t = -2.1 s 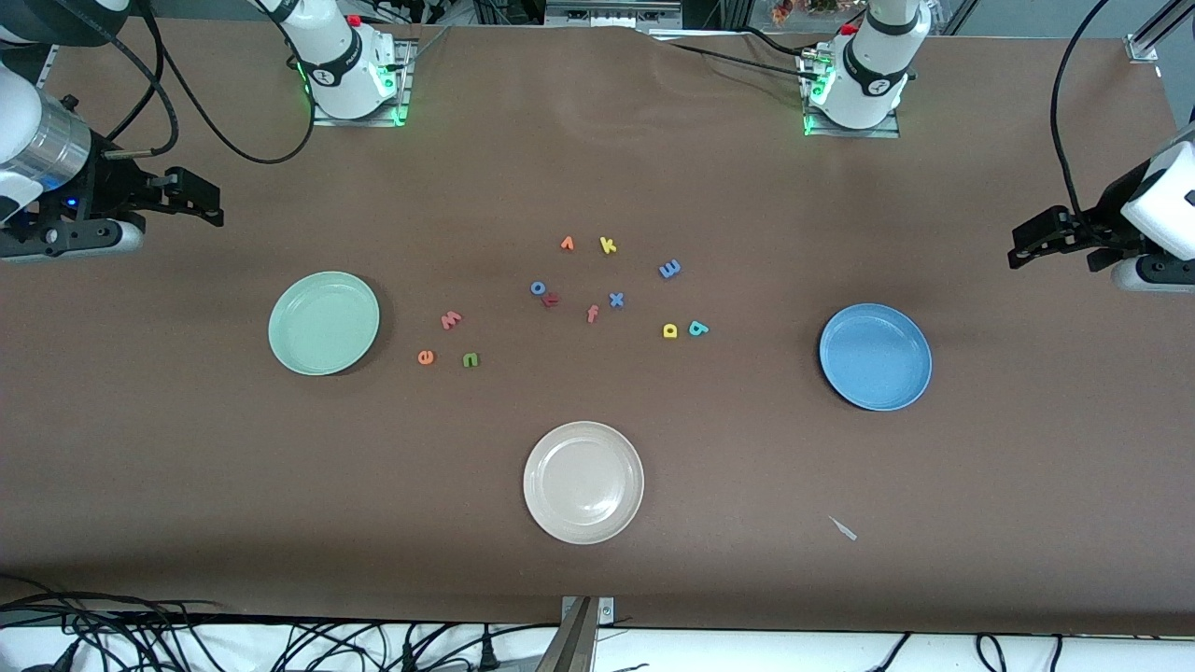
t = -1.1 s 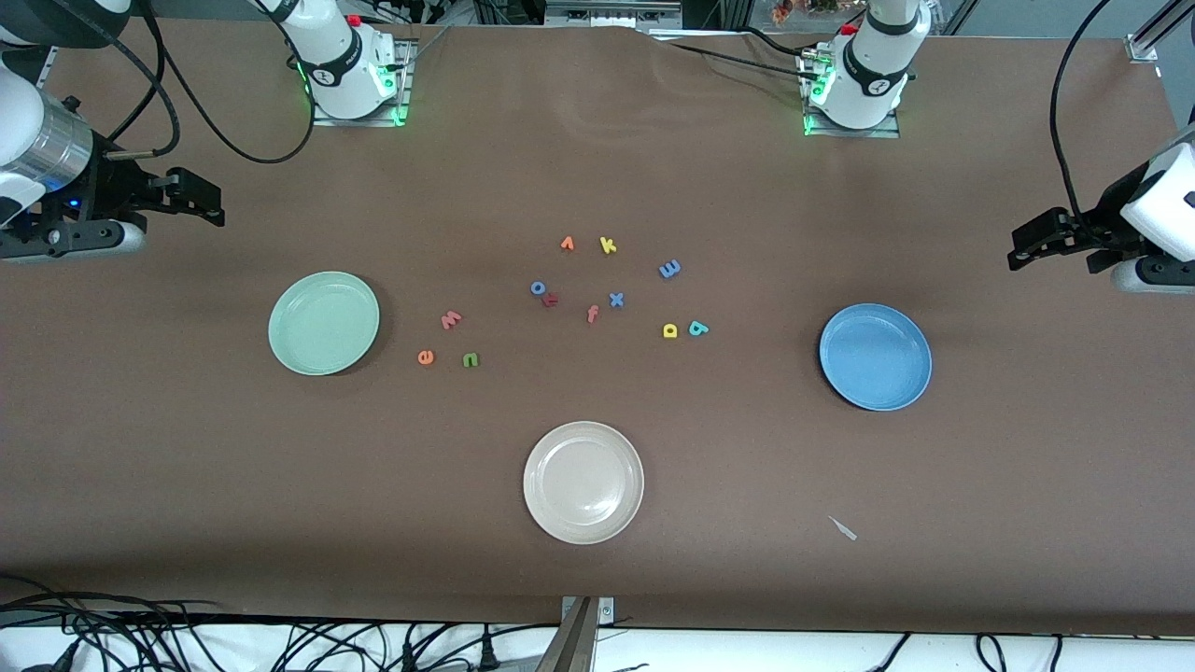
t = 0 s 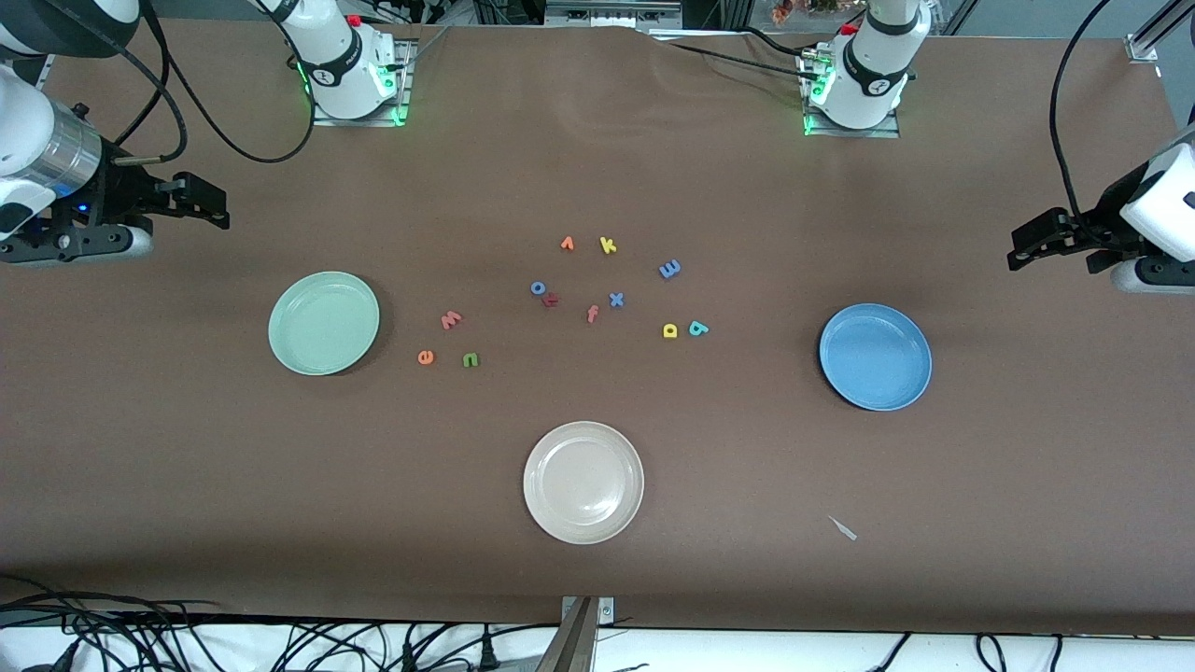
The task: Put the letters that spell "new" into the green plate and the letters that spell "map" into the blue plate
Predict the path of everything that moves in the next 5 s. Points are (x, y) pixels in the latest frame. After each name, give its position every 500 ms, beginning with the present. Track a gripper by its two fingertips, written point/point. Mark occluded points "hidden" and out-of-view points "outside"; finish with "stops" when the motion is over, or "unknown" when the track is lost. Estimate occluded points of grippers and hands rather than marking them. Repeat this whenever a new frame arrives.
robot's left gripper: (1012, 263)/(1086, 265) (1012, 263)/(1085, 265) (1010, 264)/(1083, 267) (982, 281)/(1052, 286) (854, 304)/(917, 318) (723, 324)/(779, 337) (654, 328)/(705, 335) (640, 328)/(688, 329) (640, 326)/(683, 326) (643, 327)/(681, 326) (653, 331)/(674, 330)
robot's right gripper: (154, 229)/(224, 222) (177, 240)/(245, 231) (215, 251)/(280, 243) (276, 264)/(337, 256) (336, 281)/(392, 272) (396, 304)/(446, 291) (419, 315)/(466, 299) (435, 327)/(478, 308) (432, 330)/(475, 309) stops

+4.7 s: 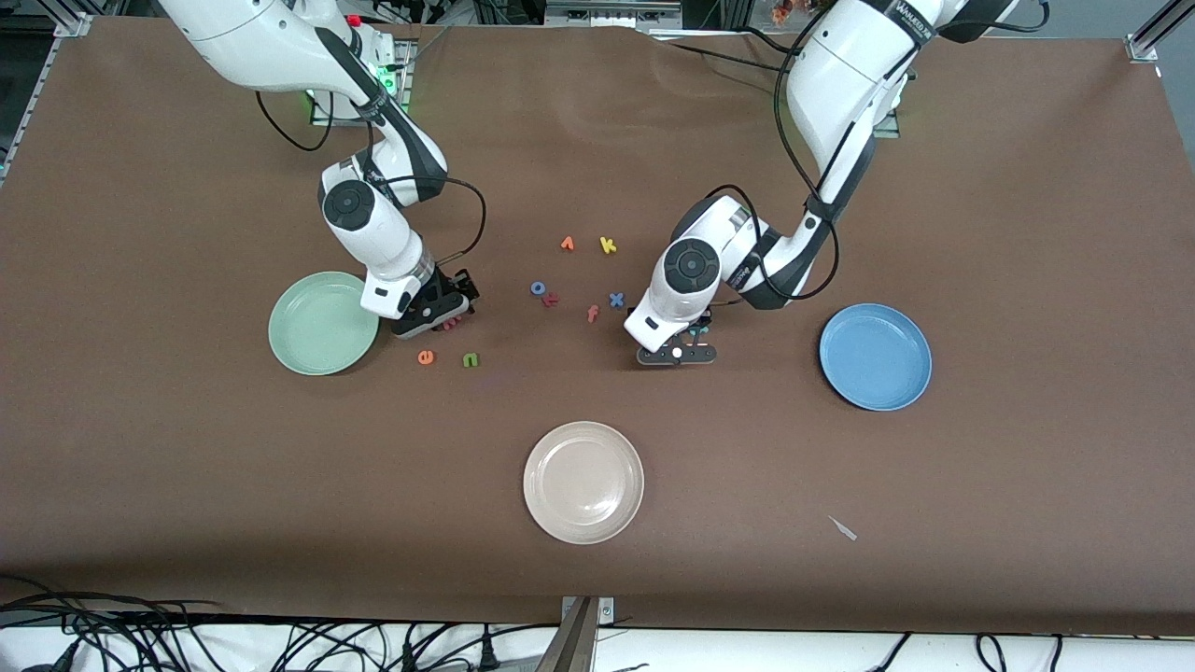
red letter w: (450, 319) (450, 319) (450, 319) (450, 319) (450, 319) hidden hidden (338, 330) hidden hidden (338, 330)
robot's left gripper: (646, 327)/(679, 327) (655, 331)/(672, 331) (662, 341)/(676, 340) (713, 349)/(728, 350) (787, 348)/(802, 353) (841, 349)/(855, 356) (841, 338)/(866, 351) (779, 327)/(829, 339) (711, 327)/(760, 326) (676, 330)/(723, 325) (680, 330)/(716, 327)
robot's right gripper: (434, 327)/(470, 310) (437, 326)/(468, 311) (440, 325)/(465, 313) (442, 325)/(461, 316) (441, 324)/(458, 316) (381, 327)/(399, 318) (315, 332)/(334, 322) (317, 333)/(349, 316) (355, 344)/(388, 329) (392, 361)/(425, 350) (404, 366)/(437, 356)

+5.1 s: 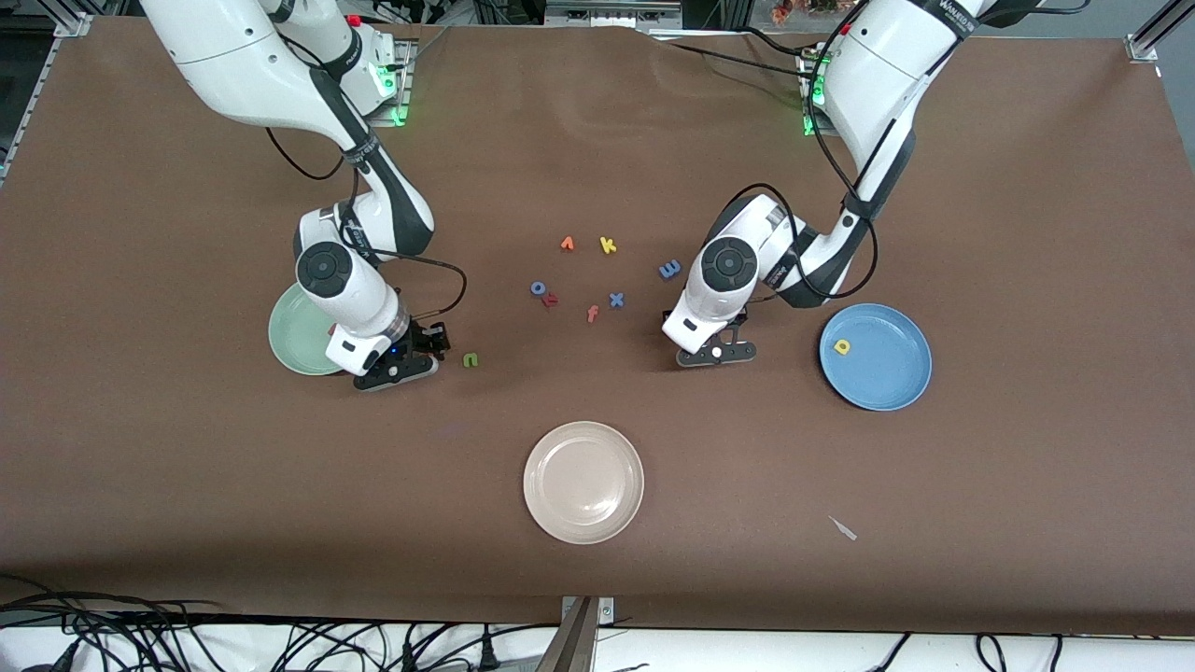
robot's left gripper: (680, 330)/(715, 326) (680, 329)/(710, 326) (681, 329)/(706, 327) (684, 329)/(703, 328) (690, 330)/(709, 329) (722, 336)/(742, 336) (799, 333)/(819, 339) (854, 335)/(872, 345) (856, 329)/(893, 352) (772, 311)/(819, 324) (694, 273)/(742, 273)
robot's right gripper: (406, 365)/(439, 356) (414, 366)/(440, 358) (420, 365)/(434, 361) (352, 345)/(367, 340) (335, 320)/(350, 315) (336, 320)/(367, 312) (397, 325)/(432, 319) (441, 346)/(475, 343) (452, 355)/(484, 351) (461, 355)/(482, 353) (453, 359)/(466, 357)

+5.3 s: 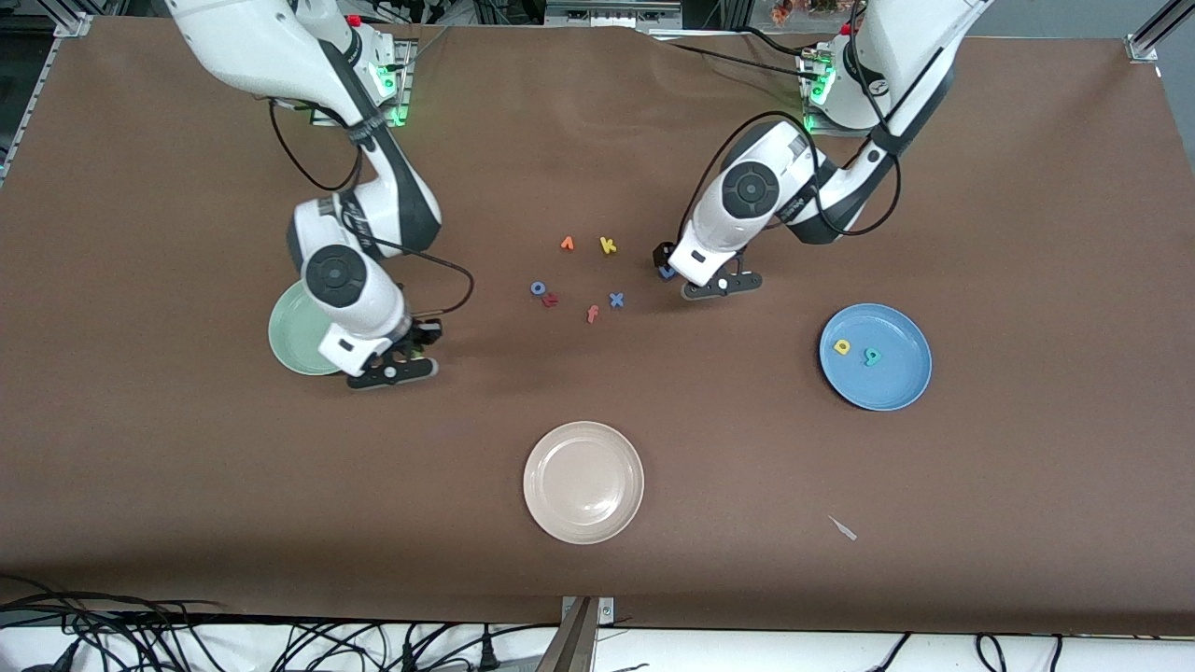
blue letter m: (668, 269) hidden hidden hidden hidden hidden hidden hidden hidden hidden (857, 343)
robot's left gripper: (668, 264)/(715, 258) (660, 267)/(704, 256) (653, 269)/(692, 258) (654, 271)/(685, 261) (655, 273)/(682, 265) (655, 273)/(677, 267) (658, 275)/(677, 269) (701, 295)/(723, 292) (793, 323)/(816, 326) (852, 335)/(877, 345) (864, 343)/(914, 364)
robot's right gripper: (406, 349)/(419, 347) (329, 314)/(342, 310) (294, 295)/(311, 291) (282, 299)/(317, 291) (256, 296)/(305, 290) (181, 282)/(250, 275) (168, 281)/(236, 277) (179, 275)/(247, 267) (156, 257)/(227, 249) (104, 246)/(181, 241) (104, 249)/(183, 244)

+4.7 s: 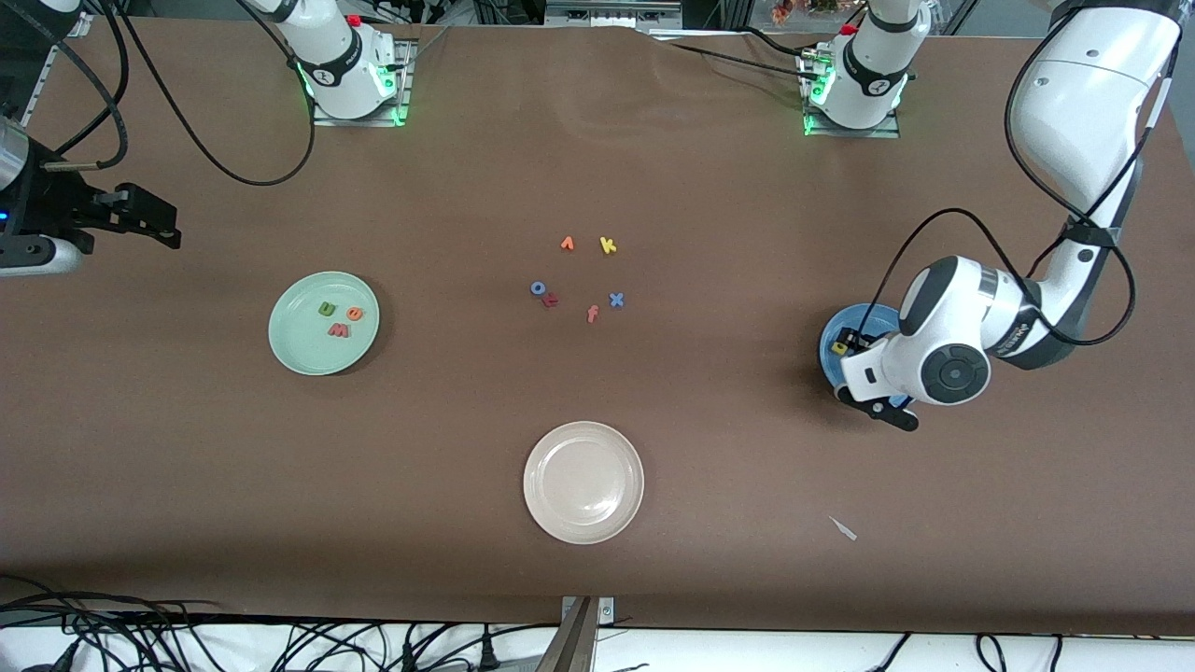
robot's left gripper: (852, 340)/(892, 358) (880, 342)/(932, 362) (920, 331)/(979, 346) (928, 296)/(996, 300) (985, 235)/(1064, 235) (995, 217)/(1070, 216) stops
robot's right gripper: (97, 246)/(176, 241) (104, 250)/(183, 245) (98, 260)/(177, 256) (103, 261)/(182, 256) (109, 266)/(187, 261) stops

